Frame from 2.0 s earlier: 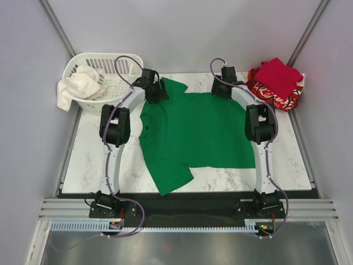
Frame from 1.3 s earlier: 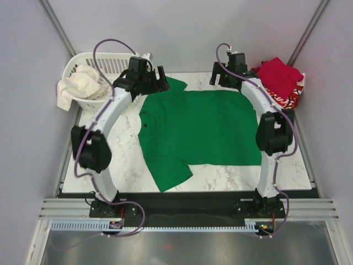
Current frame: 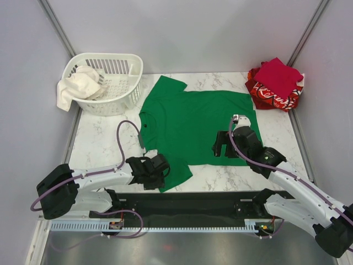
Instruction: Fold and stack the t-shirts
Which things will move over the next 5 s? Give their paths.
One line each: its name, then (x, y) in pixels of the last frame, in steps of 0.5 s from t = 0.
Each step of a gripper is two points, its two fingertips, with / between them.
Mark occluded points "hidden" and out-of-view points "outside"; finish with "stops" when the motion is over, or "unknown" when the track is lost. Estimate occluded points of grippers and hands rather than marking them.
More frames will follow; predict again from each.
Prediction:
green t-shirt: (195, 129) (195, 129) (195, 129) (195, 129) (195, 129) (194, 129) (192, 130) (192, 128) (193, 121) stops
robot's left gripper: (155, 187)/(163, 186) (161, 184)/(161, 184) (158, 180)/(158, 180) (159, 179)/(159, 179) (159, 178)/(159, 178) (156, 176)/(156, 176) (146, 177)/(146, 177) (150, 157)/(150, 157) (152, 125)/(152, 125) (154, 113)/(154, 113) (149, 104)/(159, 104)
robot's right gripper: (213, 148)/(231, 147) (228, 149)/(245, 155) (258, 155)/(268, 171) (257, 157)/(263, 166) (257, 161)/(257, 161) (255, 158)/(255, 158) (252, 157)/(252, 157) (252, 145)/(252, 145) (253, 130)/(253, 130) (252, 125)/(252, 125) (246, 113)/(258, 125)

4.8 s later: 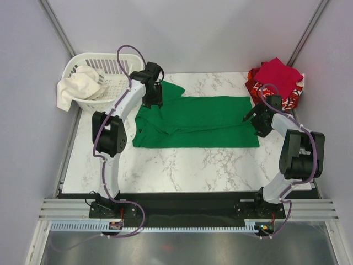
green t-shirt: (194, 119) (194, 119) (194, 119) (193, 119) (192, 120) (192, 120) (194, 124) (195, 135) (194, 139) stops
robot's left gripper: (151, 108)/(160, 108) (139, 125)/(150, 125) (136, 146)/(149, 143) (134, 146)/(141, 144) (138, 144)/(138, 144) (138, 144)/(138, 144) (142, 148)/(142, 148) (145, 169)/(148, 168) (140, 157)/(149, 154) (147, 168)/(148, 167) (148, 168)/(148, 168)
robot's right gripper: (244, 121)/(255, 132) (246, 116)/(260, 127) (242, 137)/(254, 149) (246, 133)/(255, 145) (248, 139)/(254, 147) (247, 144)/(253, 151) (252, 149)/(252, 149) (257, 155)/(262, 162) (249, 136)/(261, 148) (186, 144)/(190, 142) (171, 156)/(177, 154)

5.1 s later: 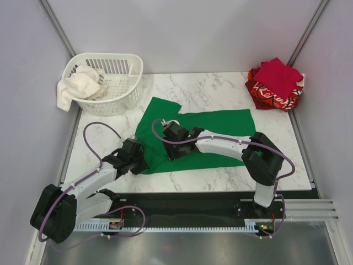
green t-shirt: (194, 139) (194, 139) (194, 139) (194, 139) (195, 139) (195, 139) (195, 139) (196, 140) (200, 147) stops
robot's left gripper: (148, 168)/(148, 168) (148, 167)/(148, 167) (148, 167)/(148, 167) (148, 167)/(148, 167) (148, 167)/(148, 167) (148, 167)/(148, 167) (149, 167)/(149, 167) (149, 170)/(149, 170) (152, 179)/(155, 178) (145, 136)/(160, 133) (155, 105)/(169, 105)
robot's right gripper: (169, 158)/(177, 155) (166, 158)/(175, 154) (170, 155)/(173, 154) (171, 142)/(171, 142) (182, 132)/(183, 132) (182, 128)/(197, 124) (215, 146)/(230, 147) (219, 146)/(232, 151) (227, 161)/(242, 170) (228, 145)/(244, 153) (225, 146)/(241, 150)

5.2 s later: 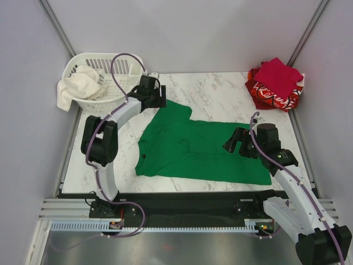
robot's left gripper: (154, 104)/(166, 104) (157, 104)/(169, 103) (160, 103)/(172, 103) (164, 102)/(171, 103) (166, 105)/(166, 105) (162, 107)/(162, 107) (161, 107)/(161, 107) (161, 107)/(161, 107) (159, 109)/(159, 109) (154, 103)/(154, 103) (159, 118)/(159, 118)
robot's right gripper: (223, 146)/(239, 150) (221, 147)/(236, 150) (221, 148)/(235, 151) (220, 148)/(235, 151) (224, 145)/(240, 150) (244, 116)/(260, 124) (258, 122)/(269, 130) (260, 123)/(265, 126) (262, 123)/(262, 123) (264, 111)/(264, 111) (266, 119)/(266, 119)

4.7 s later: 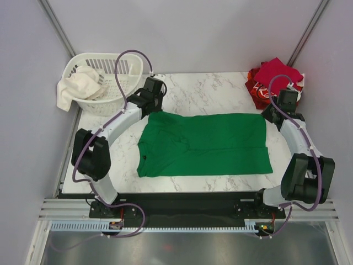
green t-shirt: (203, 145) (205, 150) (204, 156) (203, 157) (203, 157) (202, 155) (195, 142) (186, 148) (186, 146) (186, 145) (186, 143)
robot's left gripper: (157, 106)/(157, 106) (158, 126)/(158, 126) (149, 144)/(149, 144) (143, 154)/(149, 155) (141, 152)/(151, 153) (157, 149)/(160, 150) (175, 112)/(178, 111) (197, 94)/(210, 95) (156, 76)/(173, 77) (152, 149)/(167, 149) (156, 156)/(169, 156)
robot's right gripper: (264, 114)/(264, 114) (270, 124)/(270, 124) (268, 136)/(268, 136) (263, 144)/(274, 154) (253, 137)/(266, 147) (229, 144)/(241, 150) (209, 148)/(221, 153) (175, 162)/(192, 160) (195, 108)/(211, 111) (193, 102)/(204, 104) (195, 100)/(196, 100)

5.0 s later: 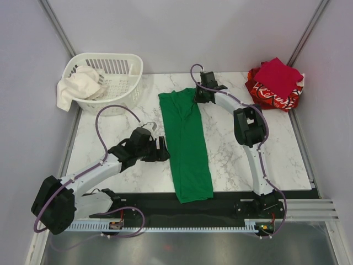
green t-shirt: (186, 144) (194, 128) (194, 128) (194, 128) (194, 128) (194, 128) (194, 128) (195, 128) (196, 130) stops
robot's left gripper: (156, 156)/(169, 156) (159, 159)/(172, 159) (171, 166)/(178, 166) (176, 170)/(183, 170) (178, 175)/(185, 175) (181, 176)/(182, 176) (183, 176)/(183, 176) (183, 176)/(183, 176) (180, 176)/(180, 176) (181, 178)/(181, 178) (181, 181)/(181, 181)
robot's right gripper: (195, 101)/(196, 101) (201, 85)/(212, 89) (213, 96)/(226, 99) (196, 152)/(206, 150) (200, 166)/(208, 164) (203, 170)/(205, 170) (206, 169)/(207, 168) (212, 168)/(212, 168) (221, 176)/(222, 176) (210, 175)/(226, 177) (211, 182)/(220, 184)

